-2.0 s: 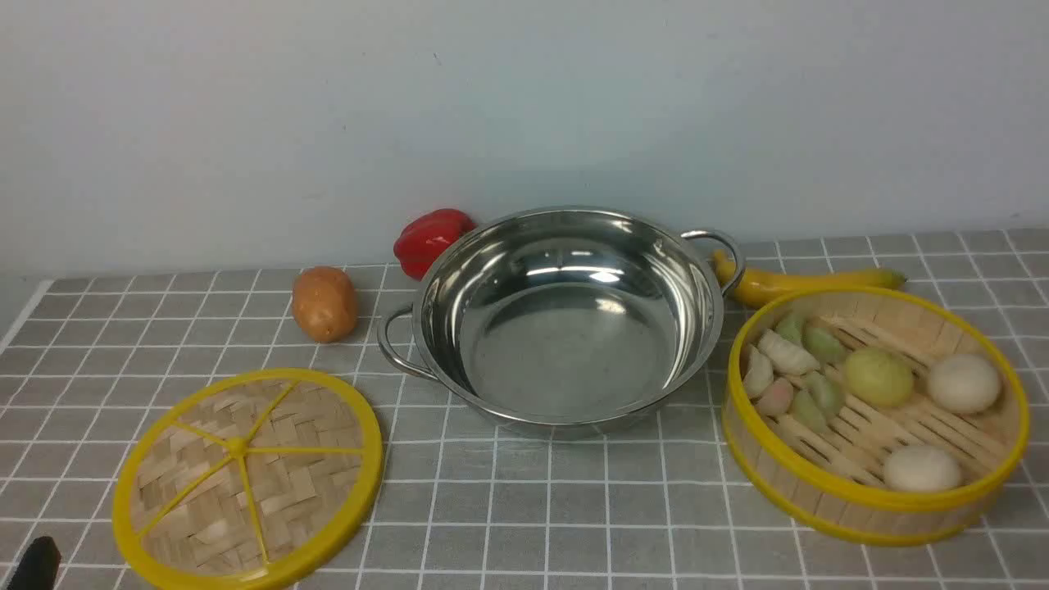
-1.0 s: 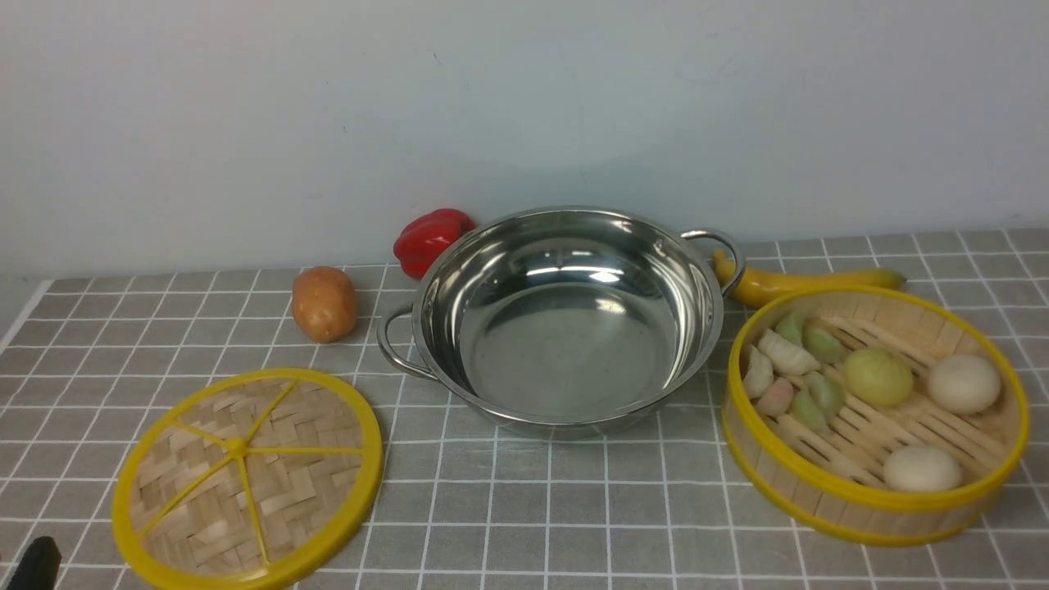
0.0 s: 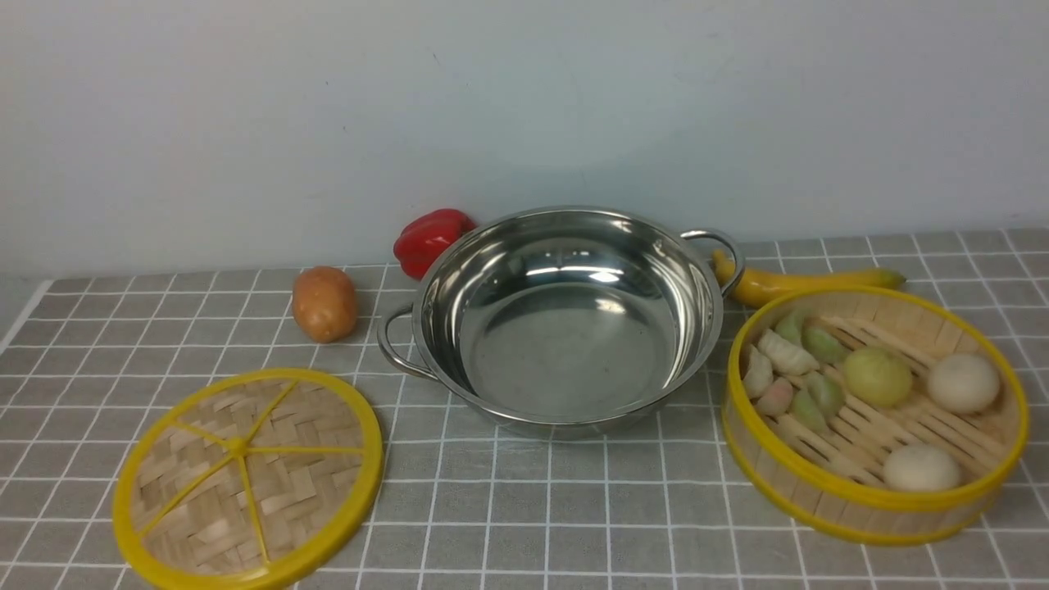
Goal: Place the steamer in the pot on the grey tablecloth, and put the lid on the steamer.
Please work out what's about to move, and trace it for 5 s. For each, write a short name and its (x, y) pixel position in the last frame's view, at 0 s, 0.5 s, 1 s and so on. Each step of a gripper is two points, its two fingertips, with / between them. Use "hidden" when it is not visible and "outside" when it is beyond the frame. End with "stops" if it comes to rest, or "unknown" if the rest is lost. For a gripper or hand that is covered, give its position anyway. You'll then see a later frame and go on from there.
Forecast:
yellow-rimmed bamboo steamer with food: (875, 411) (875, 411) (875, 411) (875, 411) (880, 438) (916, 438) (773, 268) (565, 251) (559, 306) stops
robot's left gripper: outside (72, 434)/(118, 428) (140, 490)/(180, 489) (143, 485)/(184, 484) (144, 485)/(184, 484) (144, 485)/(184, 484) (144, 485)/(184, 484) (144, 485)/(184, 484) (144, 485)/(184, 484) (144, 484)/(184, 484) (158, 440)/(196, 439)
robot's right gripper: outside outside outside (1029, 411)/outside (1012, 442)/(1028, 447) outside (908, 227)/(920, 227) (665, 209)/(675, 209) (660, 275)/(669, 275) (654, 272)/(674, 271) (627, 217)/(684, 216)

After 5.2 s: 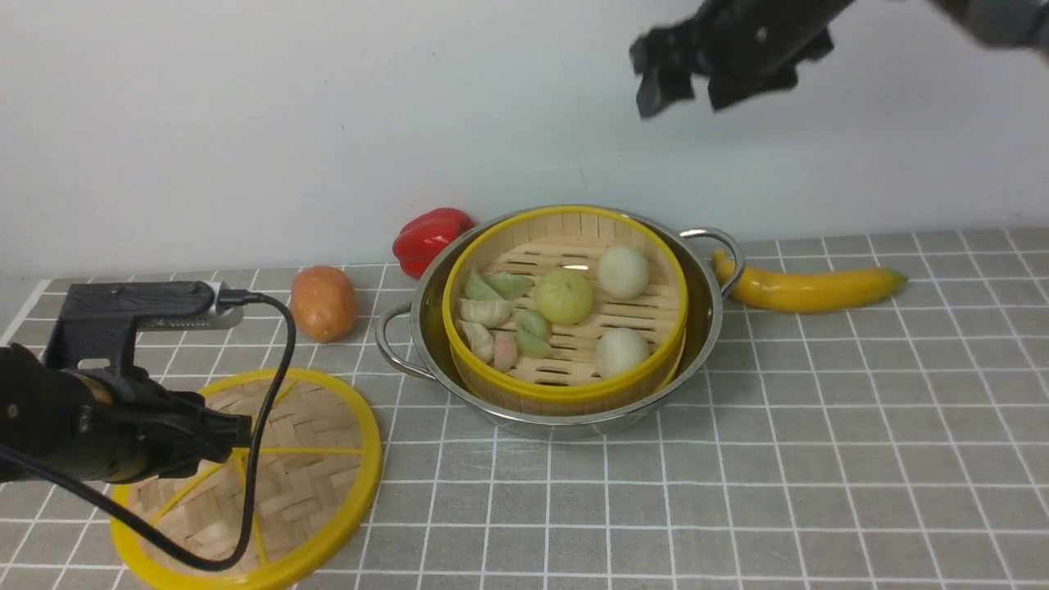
yellow-rimmed woven bamboo lid: (247, 479) (247, 479) (238, 441) (281, 301) (550, 264) (567, 291) stops
robot's left gripper: (179, 441)/(216, 440) (220, 443)/(253, 442) (229, 432)/(247, 431) (263, 224)/(280, 227) (552, 232)/(567, 239) (565, 257)/(578, 265) (556, 257)/(570, 264) (557, 257)/(571, 264) (544, 243)/(588, 265) (506, 123)/(556, 148) (355, 47)/(355, 47)
robot's right gripper: (650, 98)/(715, 96) outside outside outside outside outside outside outside outside outside outside

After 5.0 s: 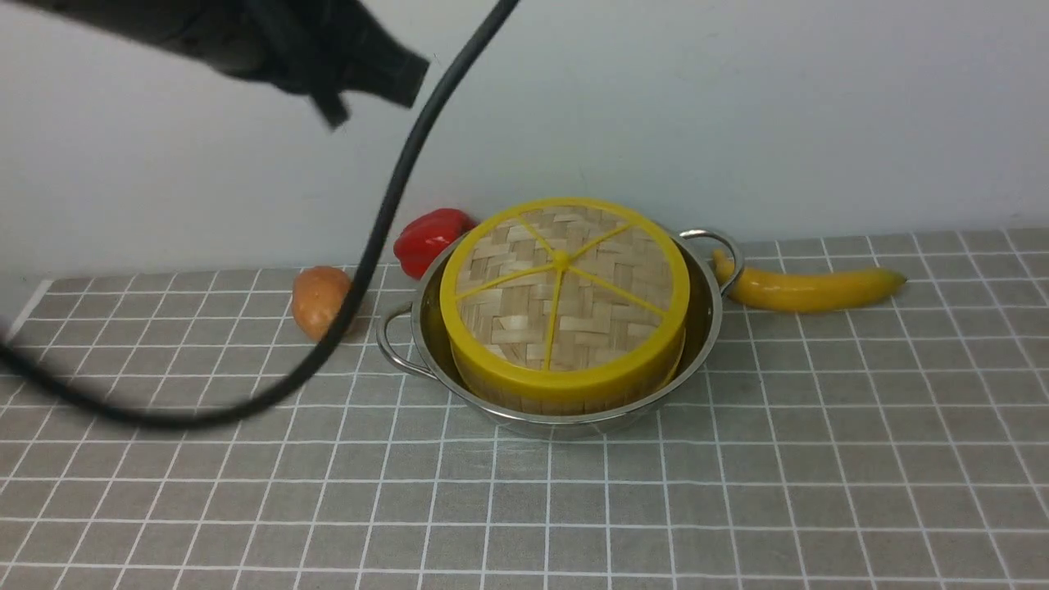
robot's left gripper: (355, 47)/(355, 47) (338, 339)/(338, 339) (332, 330)/(335, 332) (48, 452)/(60, 455) (1, 588)/(17, 588) outside outside outside outside outside outside

